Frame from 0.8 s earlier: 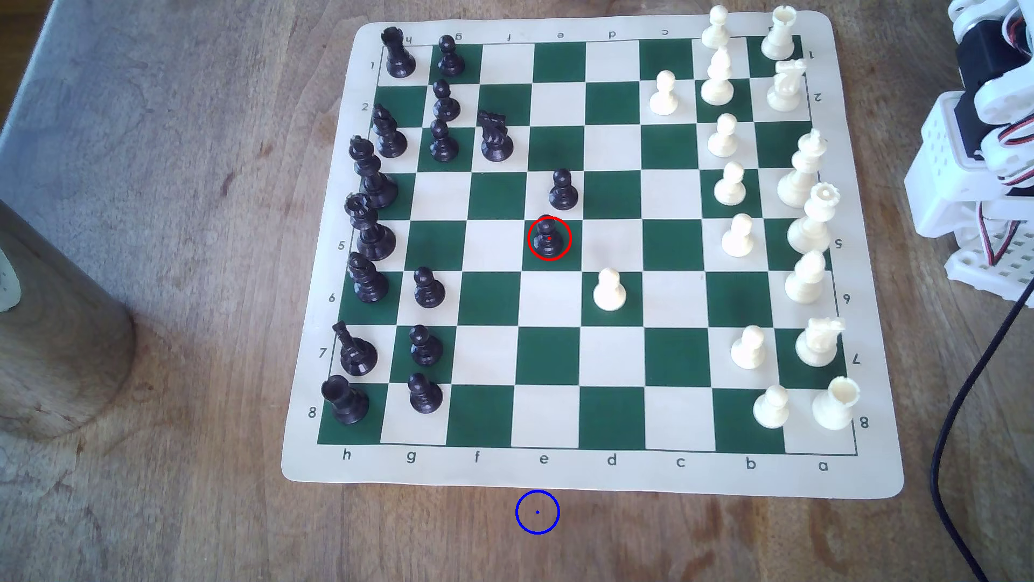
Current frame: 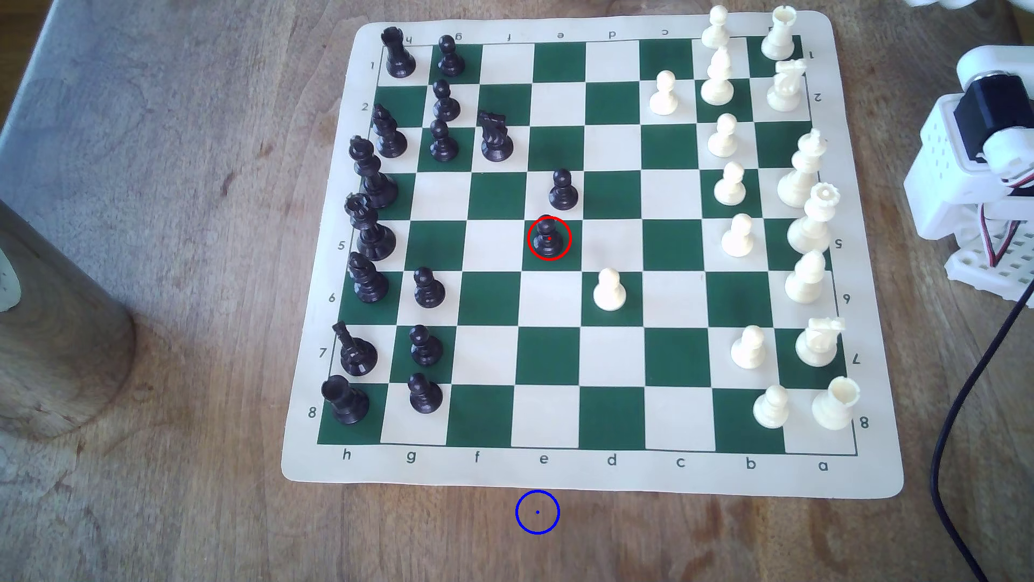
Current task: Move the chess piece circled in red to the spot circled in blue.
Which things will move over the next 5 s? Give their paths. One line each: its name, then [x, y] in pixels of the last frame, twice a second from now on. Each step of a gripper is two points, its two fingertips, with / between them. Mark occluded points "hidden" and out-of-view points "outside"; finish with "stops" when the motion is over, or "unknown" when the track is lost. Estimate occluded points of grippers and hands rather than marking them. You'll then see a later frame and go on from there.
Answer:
black pawn: [548, 238] [548, 238] [548, 238] [548, 238] [548, 238] [548, 238] [548, 238] [548, 238] [562, 275] [575, 394] [553, 491]
gripper: outside [683, 78]/[683, 77] [613, 159]/[614, 158] [555, 210]/[575, 198] [543, 241]/[563, 223] [545, 231]/[564, 211] [532, 240]/[550, 221] [532, 239]/[538, 232] [531, 223]/[537, 215] [585, 428]/[585, 416] [555, 503]/[554, 491]

